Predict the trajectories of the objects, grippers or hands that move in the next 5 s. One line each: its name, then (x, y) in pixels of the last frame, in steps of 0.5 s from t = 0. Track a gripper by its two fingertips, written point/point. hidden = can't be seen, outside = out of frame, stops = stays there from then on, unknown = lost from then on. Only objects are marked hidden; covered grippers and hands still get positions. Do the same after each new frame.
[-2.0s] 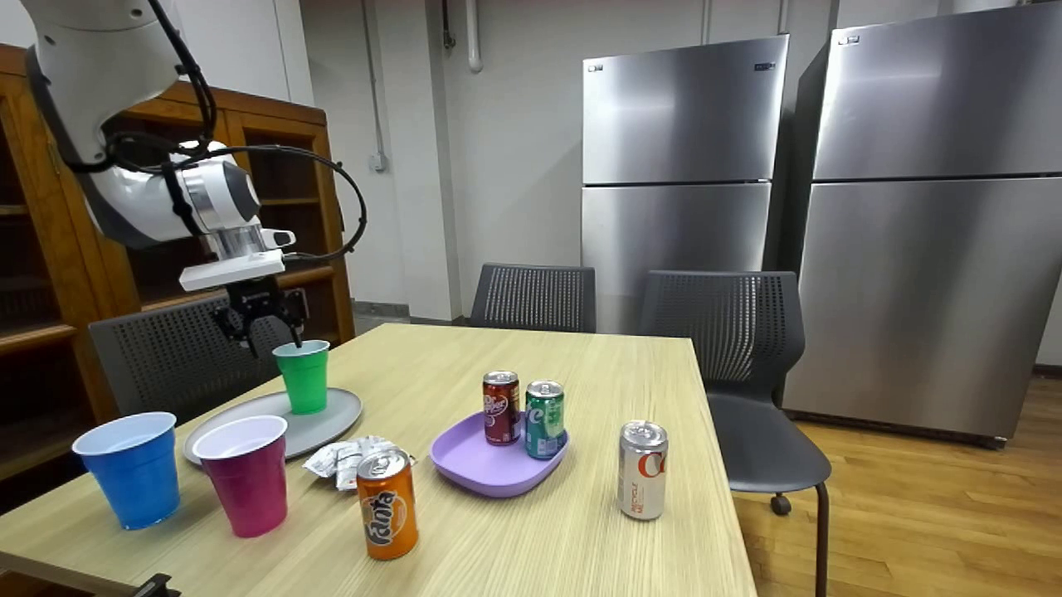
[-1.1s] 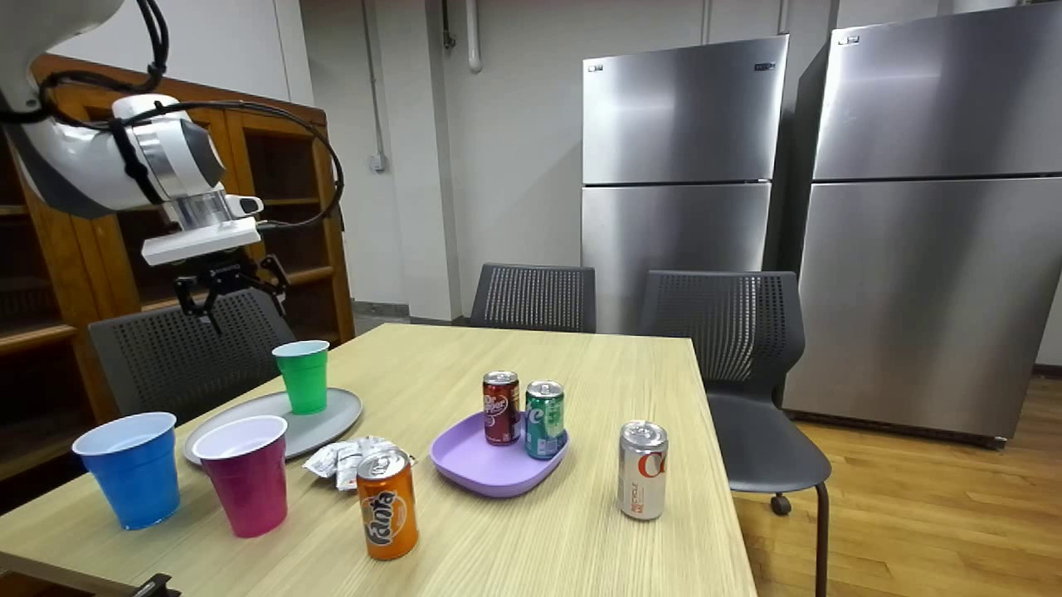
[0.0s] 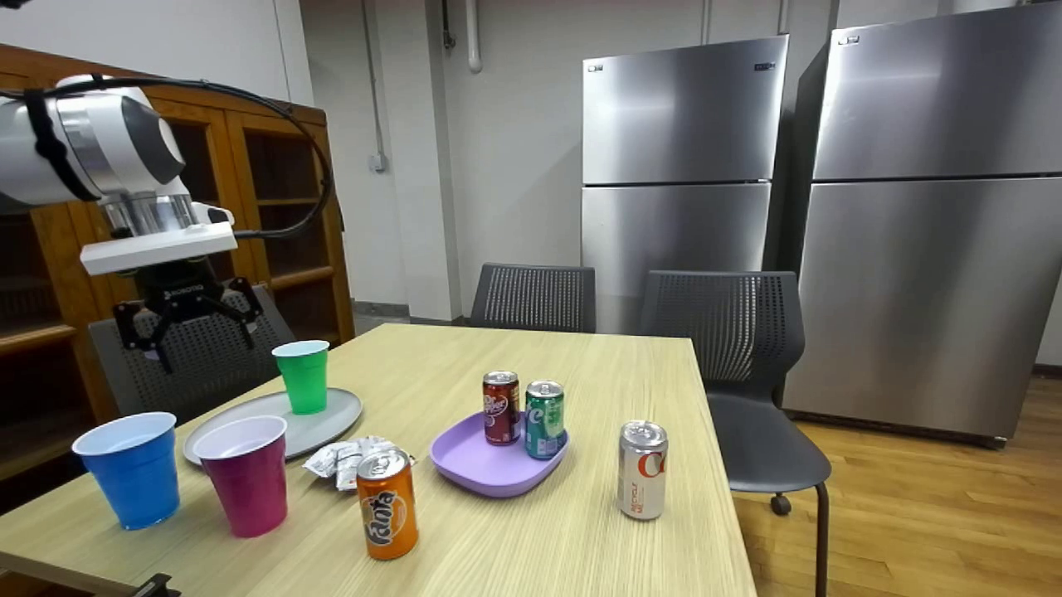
blue plastic cup: (133, 471) (133, 471) (133, 471) (133, 471) (133, 471) (133, 471) (139, 467) (139, 461) (143, 444) (165, 409) (185, 383)
gripper: (249, 349)/(176, 372) (235, 376)/(155, 402) (219, 392)/(135, 421) (220, 386)/(138, 416) (219, 397)/(138, 428) (213, 412)/(147, 437) (194, 424)/(176, 431) (180, 423)/(176, 425) (172, 412)/(167, 414) (194, 379)/(190, 381) (217, 350)/(213, 350)

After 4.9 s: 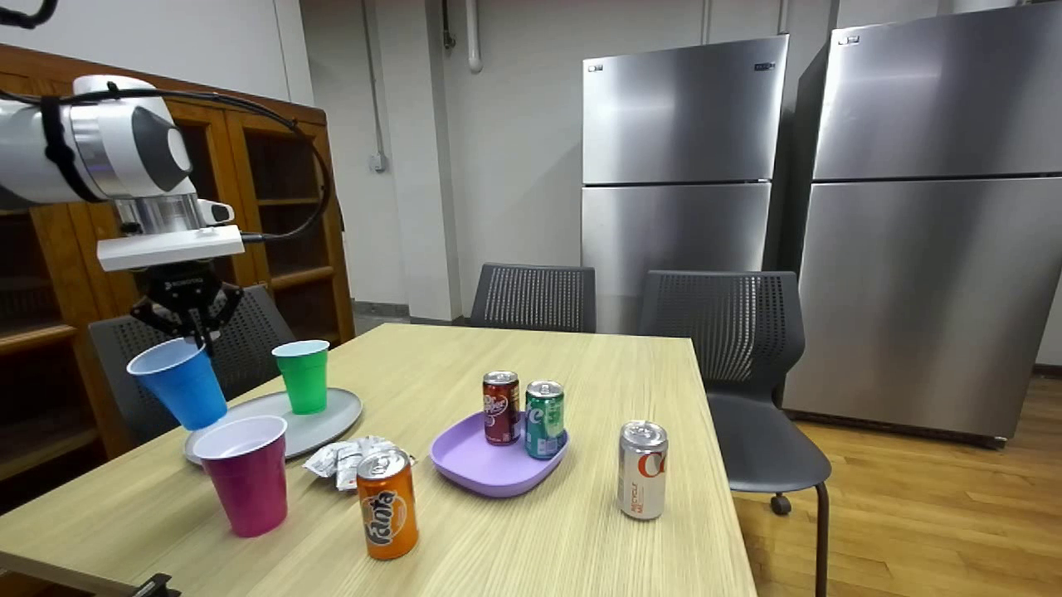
blue plastic cup: (181, 383) (195, 384) (209, 385) (213, 388) (216, 392) stops
gripper: (211, 355)/(208, 356) (230, 348)/(226, 348) (239, 359)/(236, 359) (244, 362)/(240, 363) (246, 368)/(243, 368) (255, 368)/(236, 371) (270, 357)/(218, 364) (271, 341)/(210, 349) (268, 330)/(205, 338) (283, 332)/(216, 343) (285, 349)/(213, 361)

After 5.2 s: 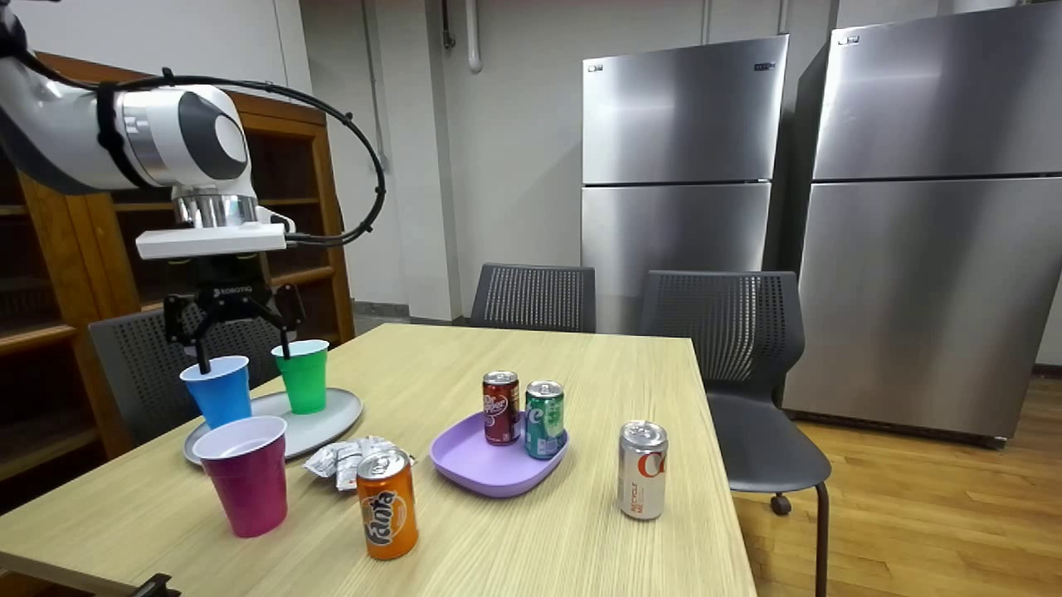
magenta plastic cup: (247, 474) (247, 474) (247, 474) (247, 474) (247, 474) (247, 474) (247, 474) (247, 473) (247, 465) (244, 432) (238, 405)
gripper: (285, 358)/(210, 371) (285, 363)/(210, 376) (283, 375)/(206, 389) (264, 402)/(181, 415) (248, 416)/(159, 425) (248, 427)/(161, 436) (244, 444)/(168, 452) (220, 454)/(194, 457) (212, 444)/(207, 445) (209, 410)/(204, 411) (205, 379)/(200, 380)

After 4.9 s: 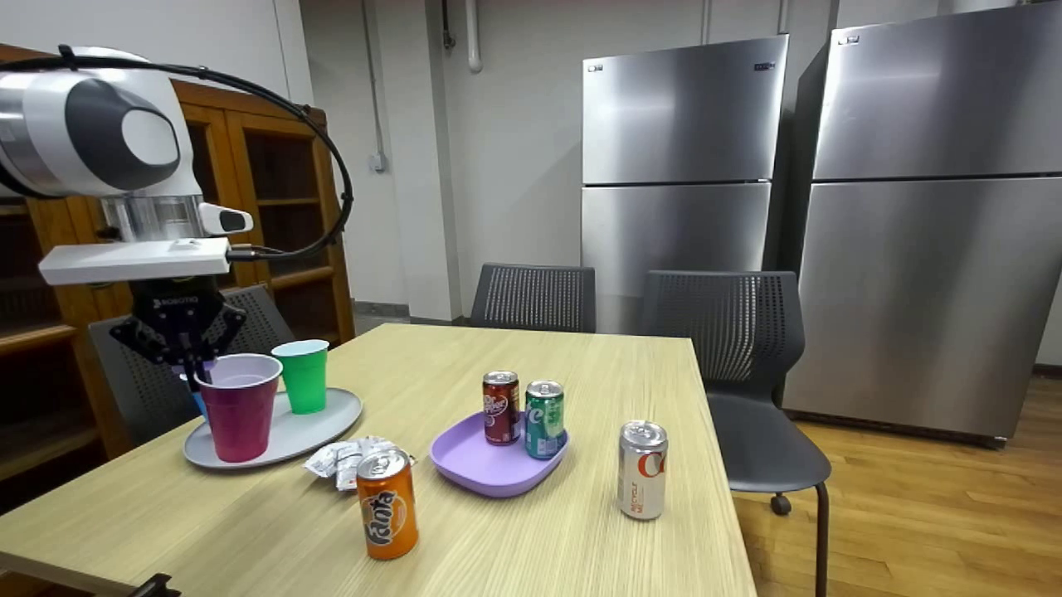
gripper: (205, 388)/(200, 389) (202, 366)/(198, 367) (205, 376)/(201, 377) (200, 386)/(196, 387) (203, 394)/(198, 395) (207, 395)/(203, 395) (216, 396)/(212, 397) (231, 395)/(203, 402) (242, 368)/(175, 383) (232, 336)/(157, 351) (248, 325)/(168, 337)

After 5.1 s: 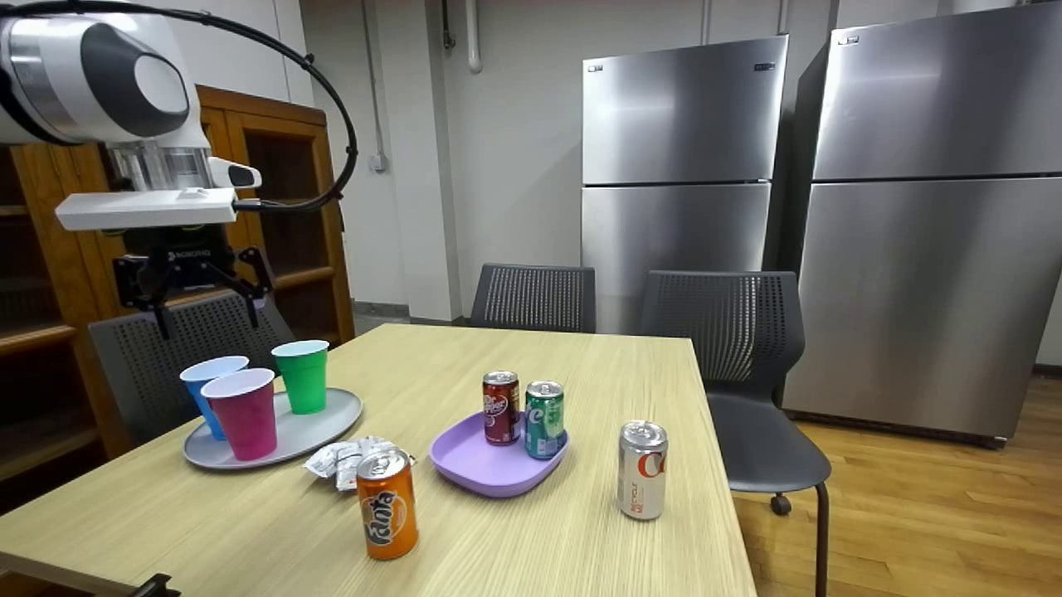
gripper: (254, 326)/(174, 337) (312, 351)/(232, 358) (359, 382)/(279, 383) (395, 404)/(316, 399) (417, 428)/(339, 423) (416, 461)/(340, 454) (409, 484)/(333, 476) (409, 491)/(335, 483) (409, 492)/(336, 483) (407, 491)/(349, 484) (402, 491)/(355, 486)

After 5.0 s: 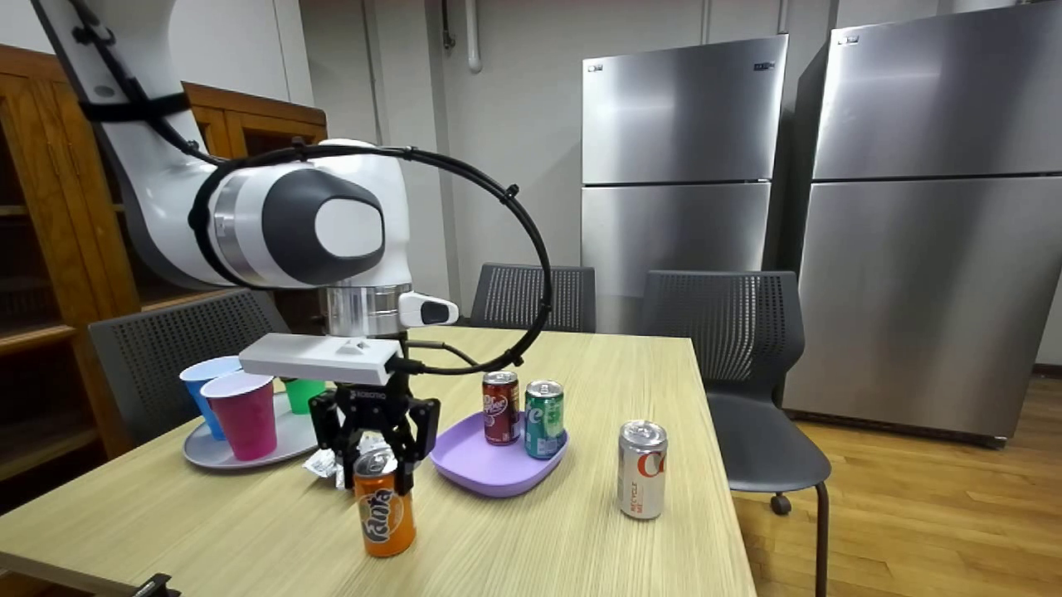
orange Fanta can: (383, 502) (390, 465) (408, 425) (428, 407) (447, 409) (458, 417) (463, 423) stops
gripper: (402, 491)/(355, 486) (406, 456)/(360, 451) (425, 414)/(383, 409) (443, 395)/(405, 389) (464, 402)/(427, 395) (475, 409)/(440, 402) (478, 414)/(442, 407) (482, 416)/(442, 408) (495, 392)/(442, 382) (516, 364)/(459, 353) (564, 384)/(502, 366)

